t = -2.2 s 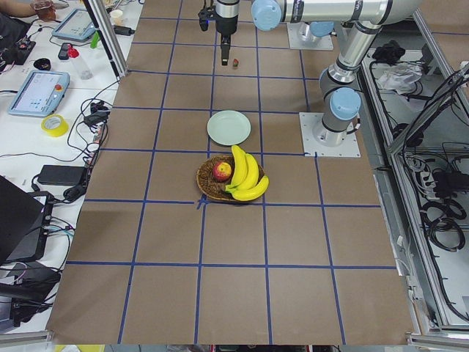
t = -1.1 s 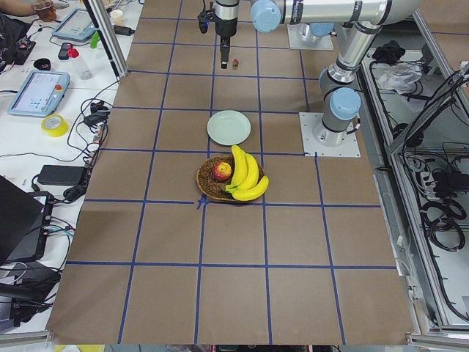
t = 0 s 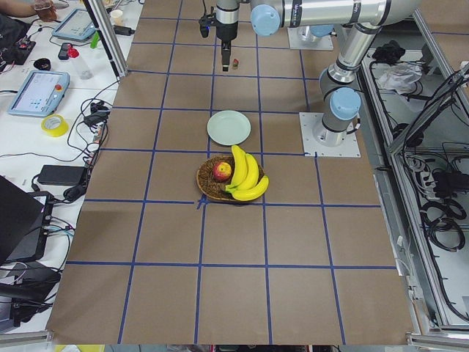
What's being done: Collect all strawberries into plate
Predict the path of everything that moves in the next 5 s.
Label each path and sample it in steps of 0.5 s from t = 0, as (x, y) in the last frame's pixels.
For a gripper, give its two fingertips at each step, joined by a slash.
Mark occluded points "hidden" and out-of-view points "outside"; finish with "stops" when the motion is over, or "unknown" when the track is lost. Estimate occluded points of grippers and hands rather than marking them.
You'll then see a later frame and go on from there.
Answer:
red strawberry: (235, 63) (235, 63) (235, 63) (235, 63) (235, 63) (235, 63) (235, 63) (235, 63) (235, 63) (232, 72) (228, 83)
robot's right gripper: outside outside outside outside (217, 34)/(222, 25) (227, 57)/(233, 49) (232, 63)/(237, 55) (233, 67)/(238, 60) (234, 66)/(236, 62) (227, 64)/(229, 61) (224, 84)/(227, 81)

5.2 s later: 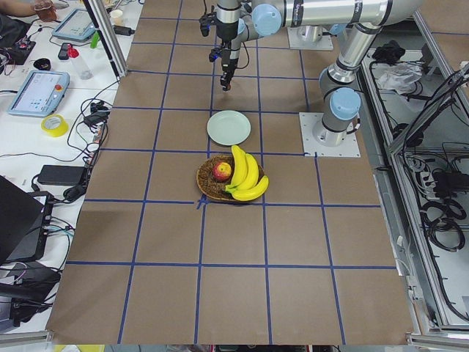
robot's right gripper: (225, 90)/(228, 87) (227, 91)/(232, 84) (221, 62)/(227, 52) (218, 49)/(221, 39) (225, 57)/(224, 47) (229, 61)/(225, 52) (228, 63)/(223, 55) (227, 62)/(224, 58) (225, 64)/(224, 61) (233, 79)/(233, 75) (237, 86)/(237, 82)

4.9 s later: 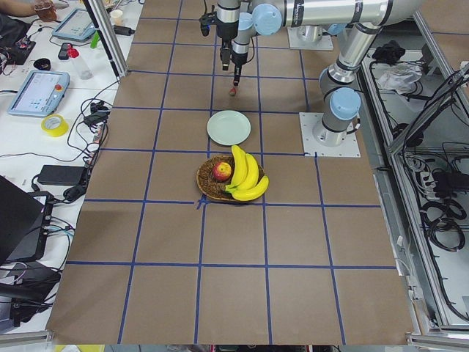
robot's right gripper: (236, 86)/(237, 82) (235, 80)/(235, 71) (224, 47)/(224, 38) (226, 34)/(228, 25) (231, 32)/(233, 23) (233, 34)/(235, 25) (233, 34)/(234, 28) (233, 35)/(234, 30) (232, 33)/(233, 29) (225, 34)/(227, 30) (218, 52)/(220, 48)

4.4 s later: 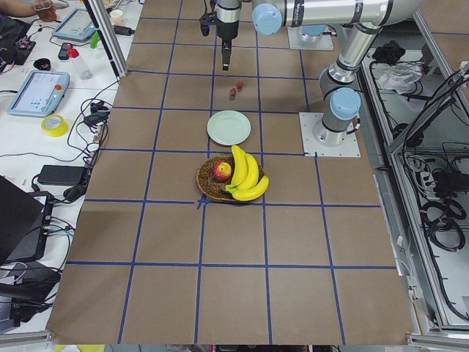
robot's left gripper: (225, 71)/(225, 57) (225, 71)/(225, 57) (225, 71)/(225, 57) (225, 71)/(225, 57) (225, 71)/(225, 57) (225, 71)/(226, 57) (225, 71)/(225, 57) (226, 78)/(226, 64) (229, 86)/(228, 72) (232, 92)/(231, 78) (233, 98)/(232, 83)
robot's right gripper: (228, 32)/(229, 29) (219, 45)/(221, 41) (217, 72)/(219, 68) (223, 84)/(226, 80) (226, 87)/(230, 80) (223, 66)/(227, 56) (213, 19)/(217, 10) outside outside outside outside

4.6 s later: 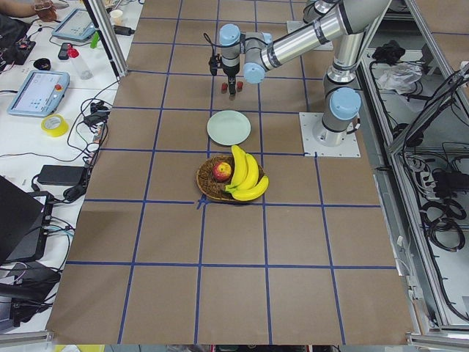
red strawberry: (232, 92) hidden hidden hidden hidden (218, 116) (222, 124) (227, 132) stops
robot's left gripper: (233, 94)/(232, 79) (233, 100)/(232, 85) (234, 100)/(233, 88) (233, 97)/(233, 92) (221, 93)/(221, 87) (219, 116)/(219, 110) (222, 132)/(222, 126) (226, 138)/(225, 130) (218, 126)/(217, 112) (213, 98)/(211, 83) (221, 92)/(217, 78)

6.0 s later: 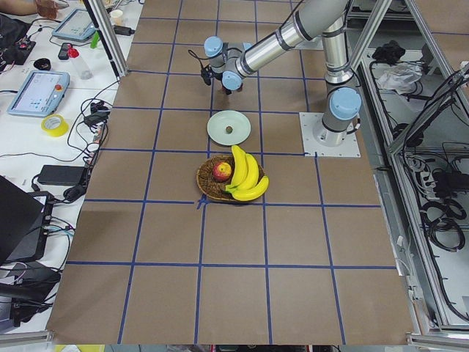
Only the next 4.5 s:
red strawberry: hidden hidden hidden (220, 110) (229, 120) stops
robot's left gripper: (228, 93)/(226, 86) (223, 87)/(221, 82) (216, 95)/(214, 90) (222, 116)/(221, 111) (230, 126)/(228, 117) (221, 107)/(218, 94) (233, 85)/(227, 73) (243, 85)/(234, 76) (244, 87)/(237, 82) (242, 87)/(238, 84)

